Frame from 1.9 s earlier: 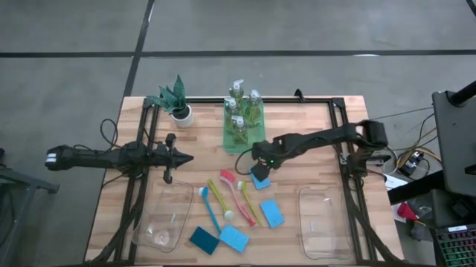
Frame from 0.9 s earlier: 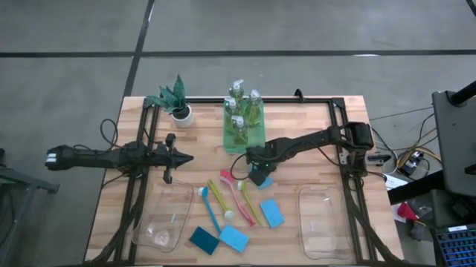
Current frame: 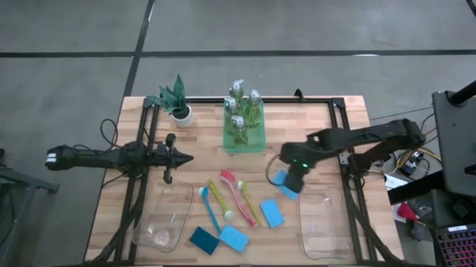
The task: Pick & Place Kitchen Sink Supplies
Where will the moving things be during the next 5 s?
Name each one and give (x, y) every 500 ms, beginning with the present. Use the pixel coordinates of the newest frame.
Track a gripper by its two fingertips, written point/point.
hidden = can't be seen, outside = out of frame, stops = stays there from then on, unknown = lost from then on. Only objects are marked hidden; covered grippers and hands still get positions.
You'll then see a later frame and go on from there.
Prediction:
light blue sponge: (286, 185) (314, 202) (320, 212) (318, 216) (316, 219) stops
clear plastic container: (324, 222) (324, 222) (324, 222) (325, 223) (322, 225) (316, 226) stops
robot's right gripper: (288, 178)/(288, 178) (313, 195)/(313, 195) (318, 209)/(318, 209) (314, 212)/(314, 212) (314, 214)/(314, 214) (314, 217)/(313, 211) (300, 213)/(300, 209) (266, 199)/(266, 196) (261, 203)/(260, 193) (267, 209)/(265, 200) (263, 205)/(263, 204)

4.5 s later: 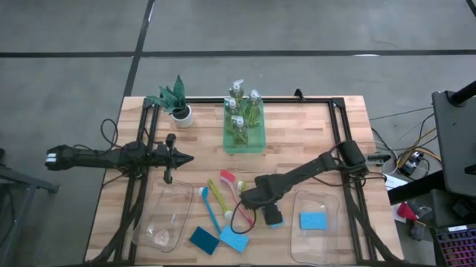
light blue sponge: (272, 213) (270, 210) (273, 207) (286, 203) (307, 215) (309, 226) hidden hidden hidden (309, 232) (309, 232)
robot's right gripper: (267, 209)/(265, 200) (263, 205)/(263, 204) (260, 196)/(260, 196) (282, 189)/(282, 188) (306, 200)/(306, 200) (312, 215)/(312, 215) (311, 221)/(311, 221) (311, 222)/(311, 222) (311, 224)/(311, 220) (301, 217)/(303, 212) (265, 215)/(265, 211)

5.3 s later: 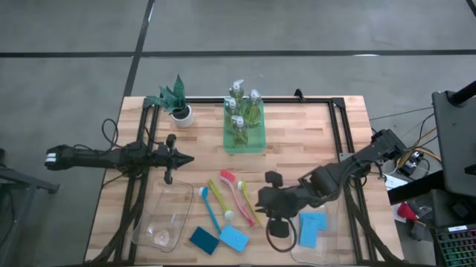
robot's right gripper: (256, 211)/(256, 208) (254, 210)/(254, 206) (254, 211)/(253, 207) (250, 210)/(250, 205) (246, 217)/(247, 208) (242, 226)/(244, 214) (235, 235)/(237, 224) (230, 232)/(232, 220) (233, 232)/(237, 221) (233, 234)/(236, 225) (235, 231)/(235, 230)

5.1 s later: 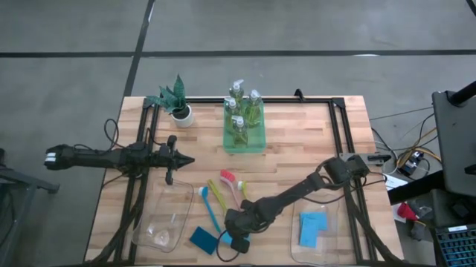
light blue sponge: (236, 238) (255, 227) (277, 218) (303, 216) (311, 220) (312, 216) (312, 214) hidden (311, 210) stops
robot's right gripper: (236, 231)/(236, 231) (248, 224)/(248, 224) (279, 208)/(279, 208) (306, 208)/(306, 208) (314, 213)/(314, 213) (318, 212)/(318, 212) (312, 213)/(313, 208) (275, 207)/(277, 202) (243, 226)/(243, 218) (219, 246)/(218, 228) (209, 252)/(208, 236)

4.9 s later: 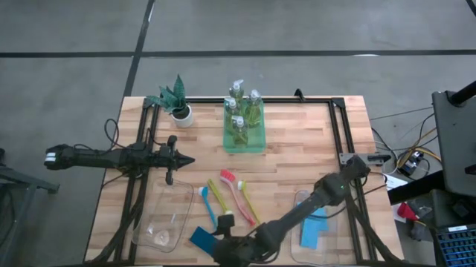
robot's right gripper: (211, 251)/(210, 234) (214, 248)/(211, 237) (214, 248)/(211, 237) (216, 251)/(213, 240) (215, 257)/(212, 246) outside/(208, 263) (212, 261)/(208, 249) (211, 257)/(206, 246) (203, 252)/(201, 240) (206, 242)/(208, 231) (203, 239)/(206, 229)

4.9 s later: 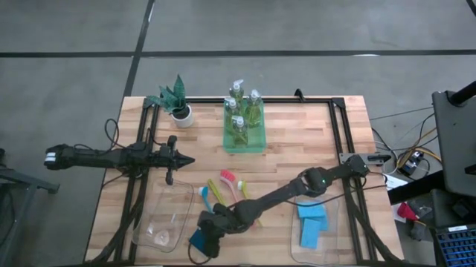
dark teal sponge: (203, 243) (203, 243) (203, 243) (204, 243) (221, 236) (237, 229) (261, 224) (289, 221) (311, 218) stops
robot's right gripper: (203, 240)/(206, 230) (205, 242)/(209, 232) (207, 243)/(211, 233) (210, 238)/(210, 238) (213, 240)/(213, 240) (233, 233)/(233, 233) (270, 223)/(270, 223) (295, 232)/(295, 232) (319, 216)/(319, 216) (321, 215)/(321, 214) (307, 212)/(310, 205)

